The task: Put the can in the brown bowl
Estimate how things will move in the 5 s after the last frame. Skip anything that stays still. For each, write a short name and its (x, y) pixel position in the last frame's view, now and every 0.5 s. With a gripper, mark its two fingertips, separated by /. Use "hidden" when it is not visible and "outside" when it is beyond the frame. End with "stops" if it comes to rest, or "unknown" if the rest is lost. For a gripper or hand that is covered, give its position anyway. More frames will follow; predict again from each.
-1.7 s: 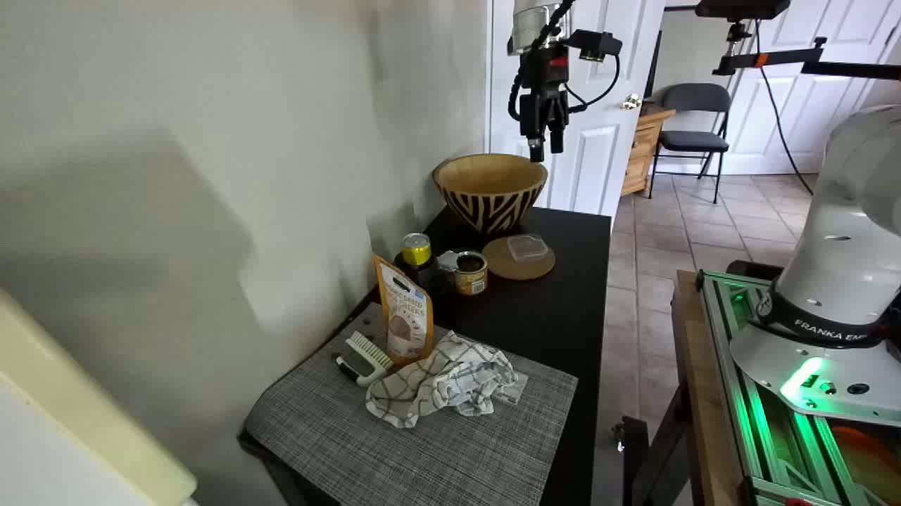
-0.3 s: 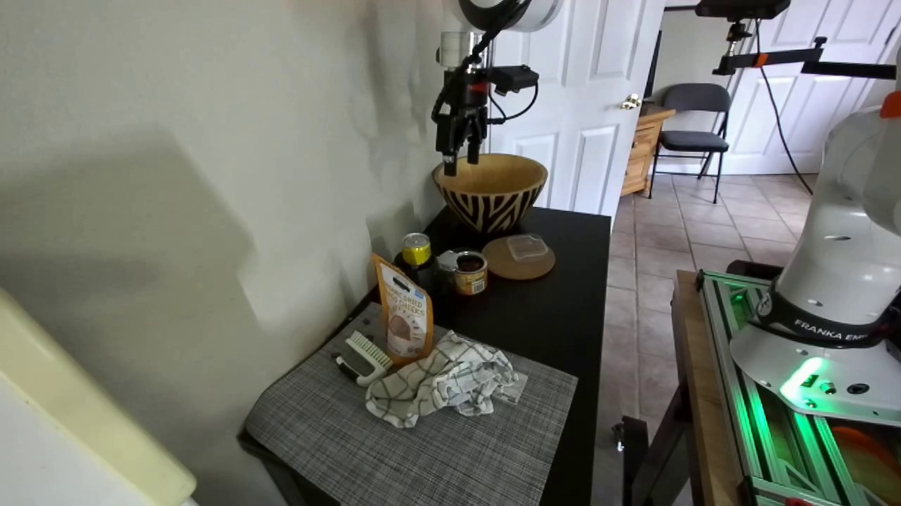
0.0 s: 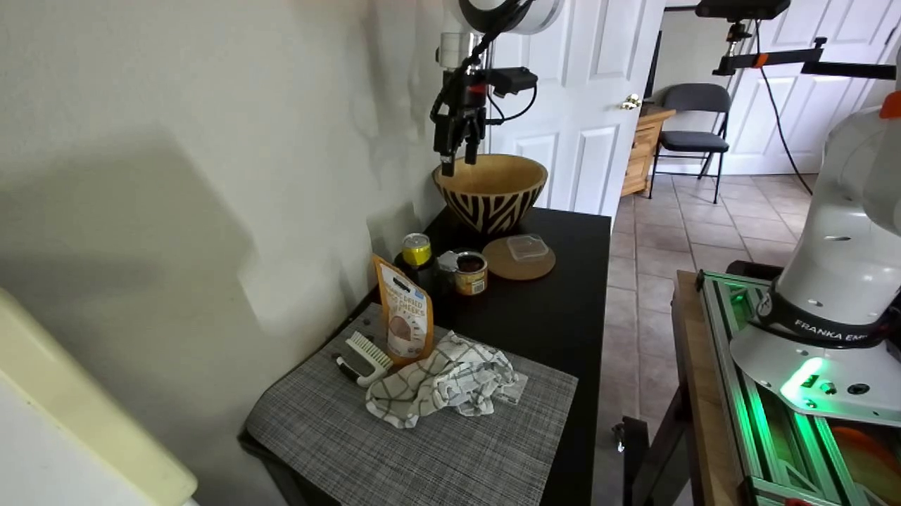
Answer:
yellow and blue can: (418, 268) (418, 268) (418, 268) (418, 268) (418, 268) (418, 268) (418, 268) (418, 268) (419, 262) (420, 237) (428, 207)
gripper: (470, 163)/(450, 175) (466, 185)/(446, 200) (449, 206)/(431, 224) (439, 220)/(420, 240) (426, 227)/(408, 247) (421, 233)/(402, 252) (421, 239)/(403, 256) (419, 243)/(405, 256) (418, 240)/(404, 253) (417, 213)/(402, 224) (431, 178)/(416, 187)

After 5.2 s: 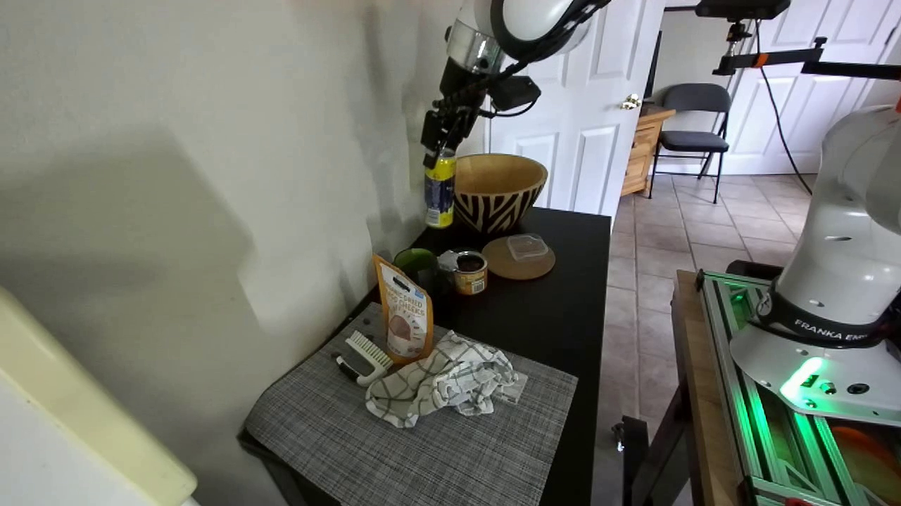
yellow and blue can: (439, 190) (478, 159) (489, 149) (496, 146) (499, 158) (498, 169) (495, 177) (492, 184) (489, 190) stops
gripper: (446, 159)/(430, 167) (500, 123)/(482, 126) (517, 111)/(497, 111) (510, 128)/(490, 128) (510, 137)/(490, 138) (509, 154)/(489, 155) (499, 162)/(480, 163) (498, 171)/(479, 173) (500, 173)/(480, 174) (500, 175)/(480, 176) (507, 169)/(477, 171)

